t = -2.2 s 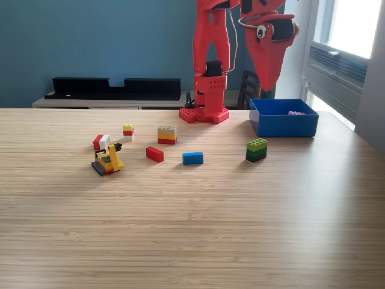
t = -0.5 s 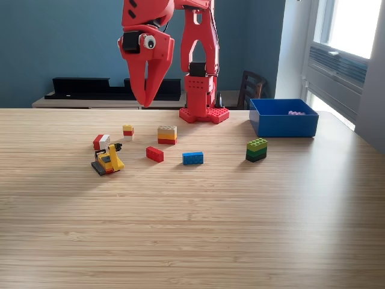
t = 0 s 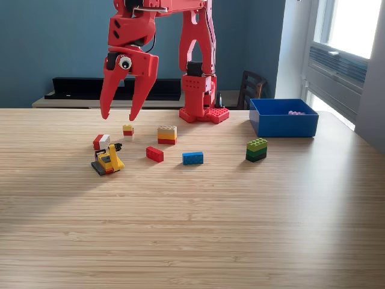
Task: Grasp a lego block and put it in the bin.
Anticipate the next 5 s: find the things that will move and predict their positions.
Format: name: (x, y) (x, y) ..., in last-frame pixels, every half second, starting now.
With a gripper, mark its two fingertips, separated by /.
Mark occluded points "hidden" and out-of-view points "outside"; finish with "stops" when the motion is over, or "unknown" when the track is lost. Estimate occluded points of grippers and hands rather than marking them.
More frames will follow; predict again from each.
yellow lego excavator: (108, 160) (108, 160) (108, 160) (108, 160) (108, 160) (110, 160) (110, 160) (112, 145) (161, 124) (226, 104) (292, 84)
gripper: (130, 122)/(113, 120) (120, 132)/(96, 131) (120, 150)/(96, 152) (120, 158)/(96, 161) (117, 163)/(92, 167) (118, 167)/(99, 170) (116, 167)/(101, 169) (119, 156)/(104, 158) (164, 125)/(152, 127) (285, 104)/(290, 107) (306, 92)/(319, 95)

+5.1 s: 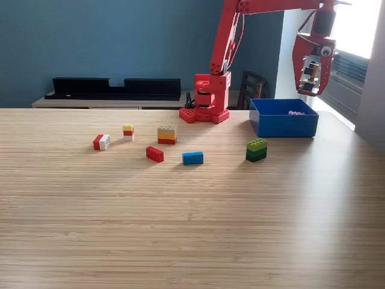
yellow lego excavator: (309, 79) (307, 67) (304, 55) (296, 83) (291, 106) stops
gripper: (302, 92)/(314, 95) (296, 92)/(308, 95) (299, 66)/(312, 65) (296, 69)/(317, 67) (295, 70)/(311, 69) (287, 94)/(287, 94) (245, 111)/(245, 111) (233, 122)/(233, 122) (231, 127)/(231, 127) (228, 130)/(228, 130) (255, 129)/(255, 129)

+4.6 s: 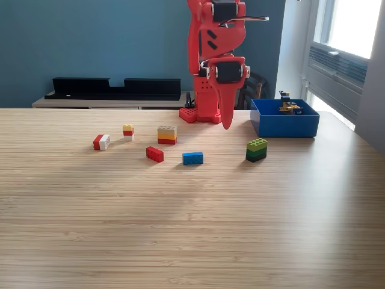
green lego stack: (256, 150) (256, 150) (256, 150) (256, 150) (257, 146) (264, 125) (271, 105) (276, 95) hidden (264, 119) (264, 119)
gripper: (229, 130)/(229, 130) (258, 129)/(258, 129) (254, 130)/(274, 133) (245, 147)/(263, 158) (250, 158)/(256, 162) (247, 148)/(249, 151) (267, 112)/(271, 113) (272, 103)/(276, 105) (274, 101)/(285, 104) (277, 101)/(293, 106) (270, 116)/(270, 116)

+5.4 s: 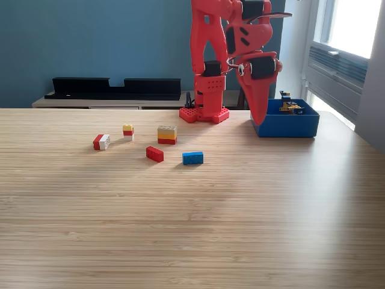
red lego brick: (155, 154) (155, 154) (155, 154) (155, 154) (155, 154) (155, 154) (155, 154) (158, 153) (157, 152) (160, 137) (193, 122)
gripper: (261, 125)/(261, 125) (259, 130)/(259, 130) (259, 131)/(259, 131) (234, 132)/(234, 132) (165, 128)/(165, 128) (153, 139)/(145, 139) (158, 142)/(146, 143) (163, 156)/(152, 159) (158, 157)/(155, 158) (154, 145)/(151, 145) (210, 127)/(208, 128)

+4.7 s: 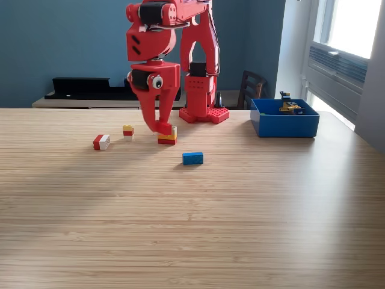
red lego brick: (162, 128) (213, 119) (263, 110) hidden hidden hidden hidden hidden hidden hidden hidden
gripper: (160, 133)/(157, 134) (239, 125)/(239, 127) (293, 110)/(295, 111) (292, 107)/(295, 109) (287, 103)/(305, 110) (297, 90)/(297, 90) (269, 95)/(269, 95) (264, 97)/(264, 97) (271, 100)/(271, 100) (221, 117)/(221, 117) (134, 127)/(134, 127)

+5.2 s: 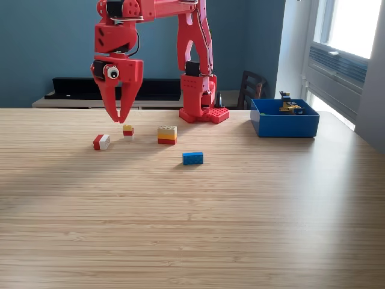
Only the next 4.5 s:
gripper: (122, 124)/(122, 124) (107, 123)/(107, 123) (109, 110)/(99, 110) (133, 120)/(124, 120) (137, 123)/(125, 125) (129, 124)/(115, 125) (133, 131)/(121, 132) (139, 135)/(127, 136) (136, 135)/(124, 137) (135, 136)/(124, 138)

